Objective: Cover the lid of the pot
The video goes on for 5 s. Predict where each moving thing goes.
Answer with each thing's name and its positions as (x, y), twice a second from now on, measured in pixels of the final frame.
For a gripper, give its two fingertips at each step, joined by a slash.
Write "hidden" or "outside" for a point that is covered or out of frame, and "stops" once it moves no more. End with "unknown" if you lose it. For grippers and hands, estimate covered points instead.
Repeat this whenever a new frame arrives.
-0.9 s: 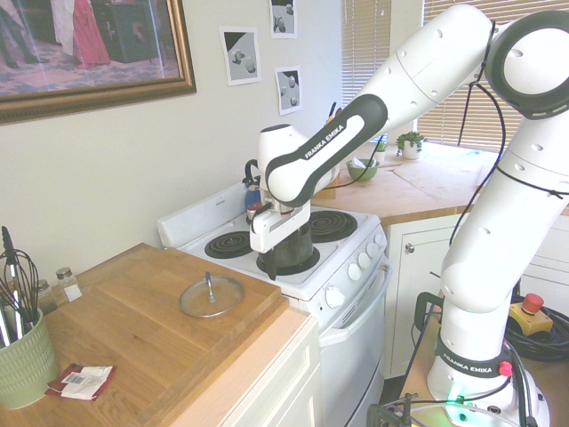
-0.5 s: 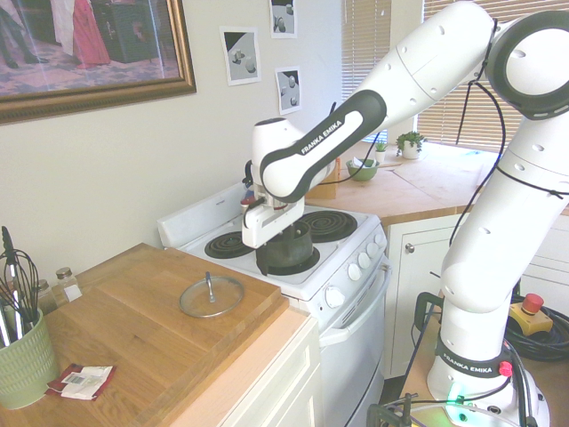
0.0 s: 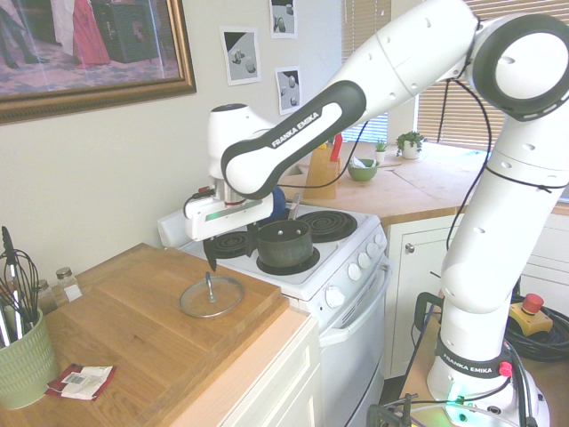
glass pot lid: (212, 296) (212, 296) (212, 296) (212, 296) (212, 296) (212, 290) (243, 250) (269, 219) (279, 223) (282, 226) (283, 228)
robot gripper: (214, 271)/(248, 256) (193, 284)/(231, 276) (196, 287)/(230, 280) (201, 288)/(227, 282) (208, 289)/(219, 286) (207, 282)/(213, 281) (239, 239)/(244, 239) (266, 206)/(271, 206) (274, 211)/(280, 211) (277, 214)/(284, 214) (279, 217)/(285, 217)

